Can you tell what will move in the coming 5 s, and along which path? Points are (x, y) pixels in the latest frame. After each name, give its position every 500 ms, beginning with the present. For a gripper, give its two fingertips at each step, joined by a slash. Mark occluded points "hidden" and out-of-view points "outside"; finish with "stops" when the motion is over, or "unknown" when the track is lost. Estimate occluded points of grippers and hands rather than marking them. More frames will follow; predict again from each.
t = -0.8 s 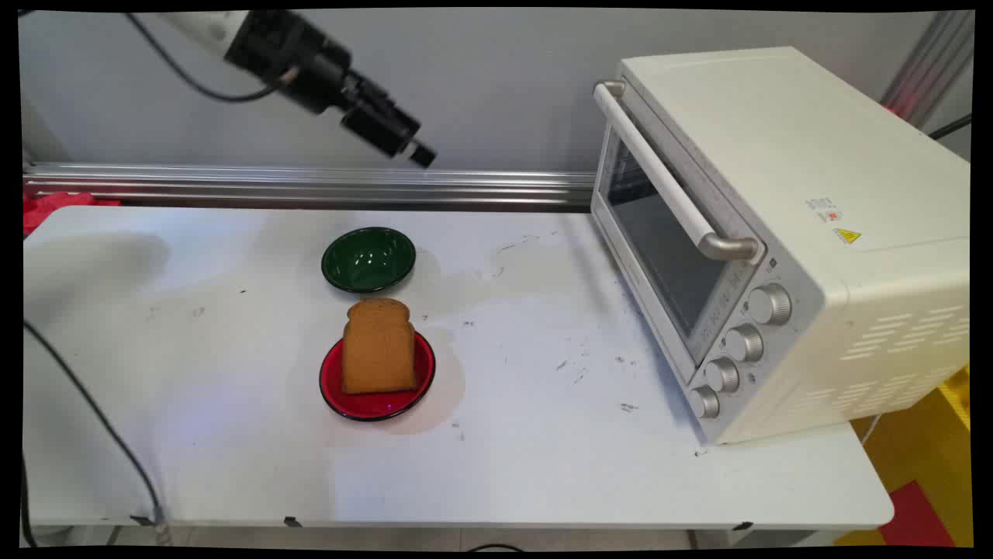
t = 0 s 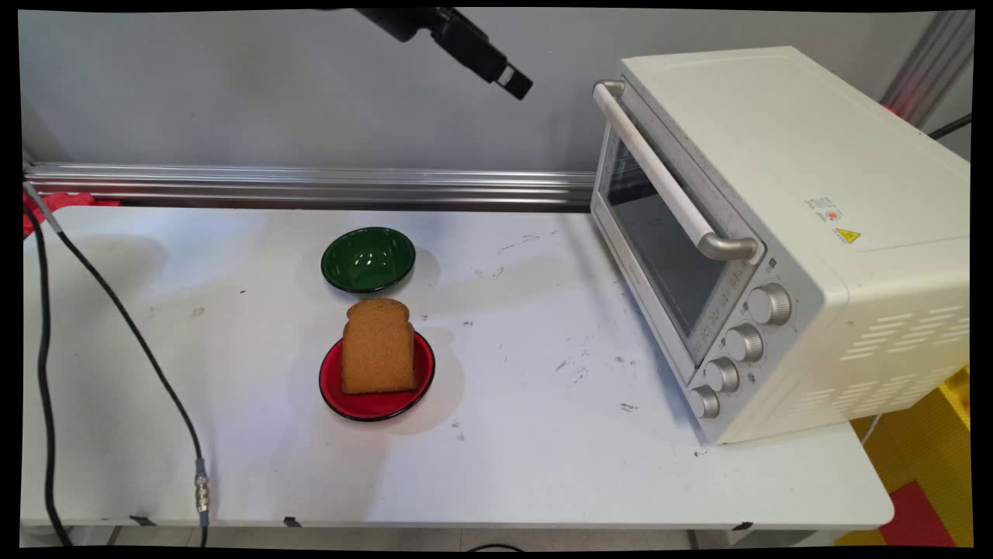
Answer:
white toaster oven glass door with handle: (664, 220) (664, 220) (664, 220) (664, 220) (664, 220) (664, 220) (664, 220) (664, 220) (664, 220) (653, 223) (642, 226)
black robot gripper: (524, 93)/(527, 85) (532, 90)/(535, 82) (556, 85)/(559, 77) (604, 76)/(608, 68) (640, 86)/(643, 79) (650, 110)/(652, 101) (655, 124)/(657, 115) (660, 134)/(662, 125) (666, 143)/(667, 135) (646, 162)/(649, 154) (627, 181)/(630, 173)

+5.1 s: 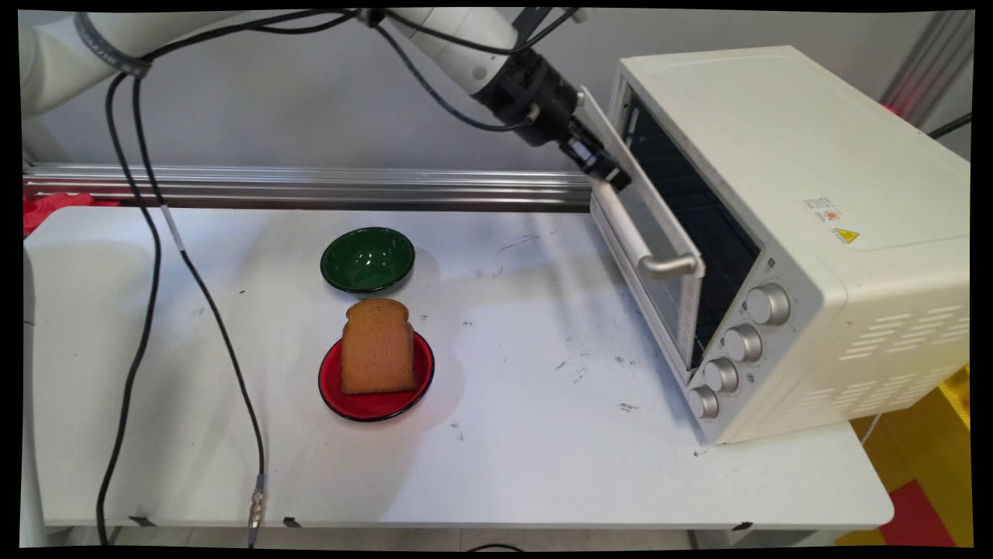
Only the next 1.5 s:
white toaster oven glass door with handle: (639, 227) (615, 238) (596, 248) (584, 258)
black robot gripper: (622, 186)/(625, 179) (584, 212)/(588, 203) (554, 231)/(557, 222) (534, 243)/(537, 235)

